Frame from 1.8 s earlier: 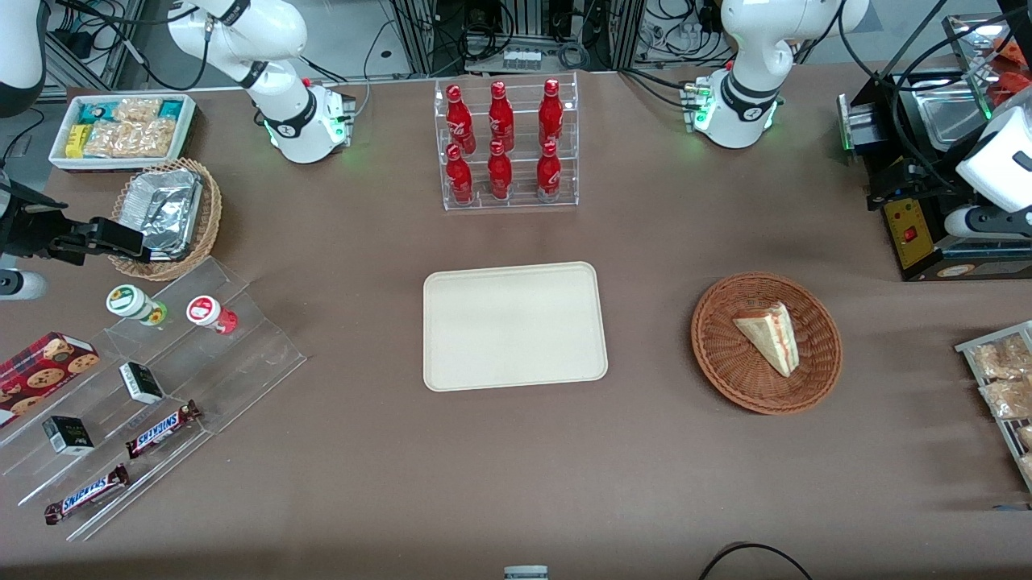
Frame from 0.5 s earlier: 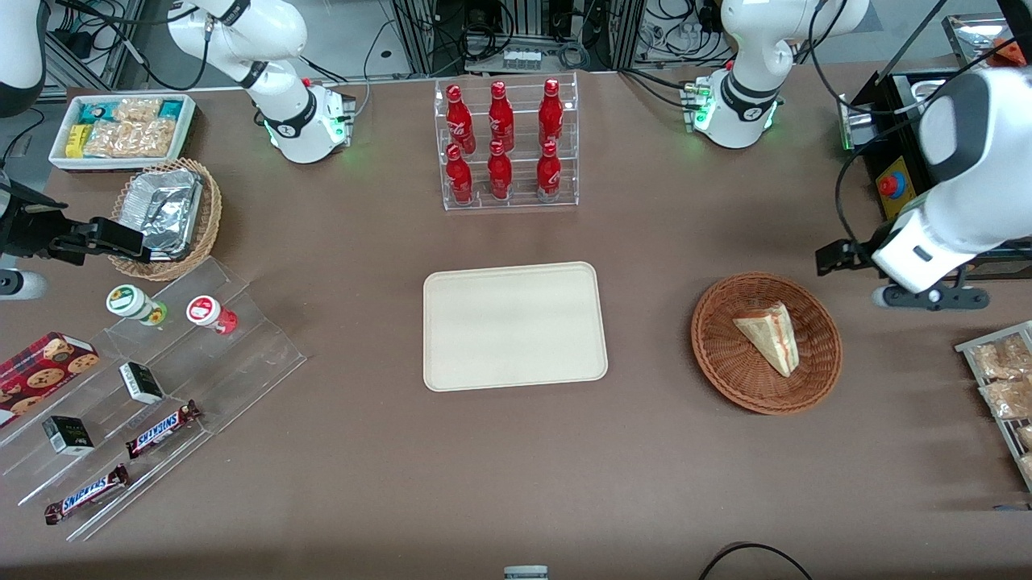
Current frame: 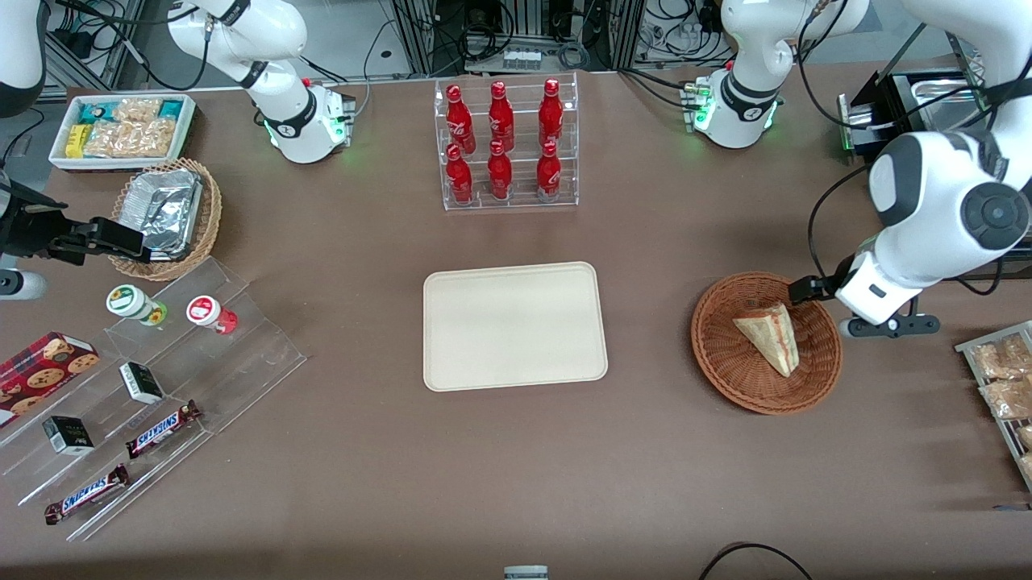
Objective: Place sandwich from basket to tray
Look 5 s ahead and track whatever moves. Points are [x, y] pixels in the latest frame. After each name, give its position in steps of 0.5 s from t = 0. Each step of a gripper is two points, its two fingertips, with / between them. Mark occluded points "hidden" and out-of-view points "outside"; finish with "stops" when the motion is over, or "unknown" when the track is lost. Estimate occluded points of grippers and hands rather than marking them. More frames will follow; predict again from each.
triangular wrapped sandwich: [771, 335] [771, 335] [771, 335] [771, 335] [771, 335] [780, 332] [739, 330] [663, 337] [593, 338] [533, 332] [524, 330]
gripper: [795, 302]/[845, 298] [773, 325]/[813, 304] [768, 333]/[805, 308] [760, 334]/[795, 311] [755, 336]/[783, 317] [774, 322]/[785, 314] [747, 318]/[755, 314] [660, 321]/[668, 319] [581, 325]/[589, 324] [531, 316]/[538, 315] [520, 317]/[527, 317]

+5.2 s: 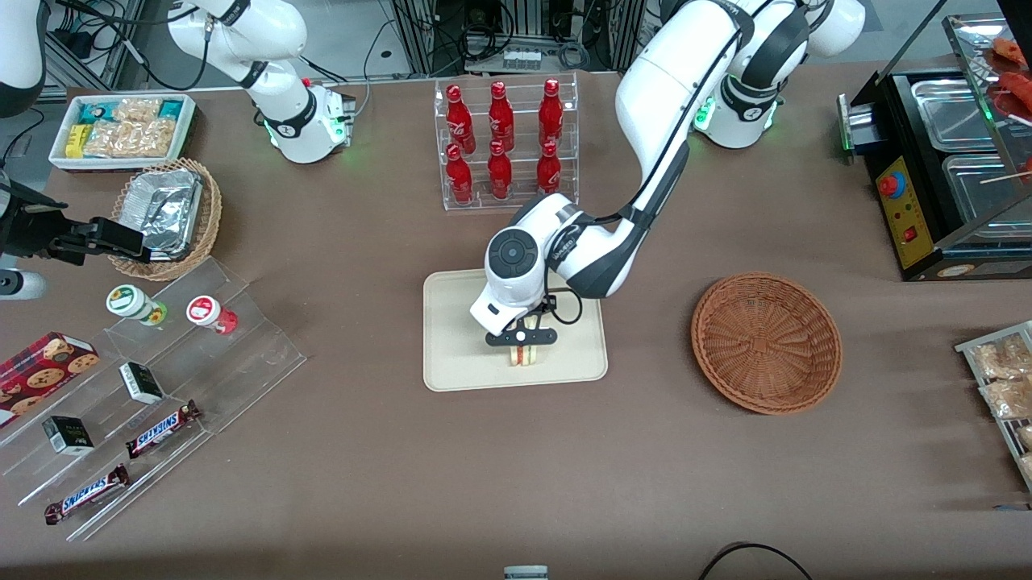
gripper: [520, 316]/[527, 316] [522, 312]/[529, 312] [520, 313]/[527, 312] [514, 313]/[530, 311] [498, 315]/[540, 309] [499, 314]/[547, 306] [566, 334]/[619, 320] [678, 333]/[734, 325] [773, 308]/[830, 310] [848, 259]/[908, 263] [866, 216]/[928, 220]

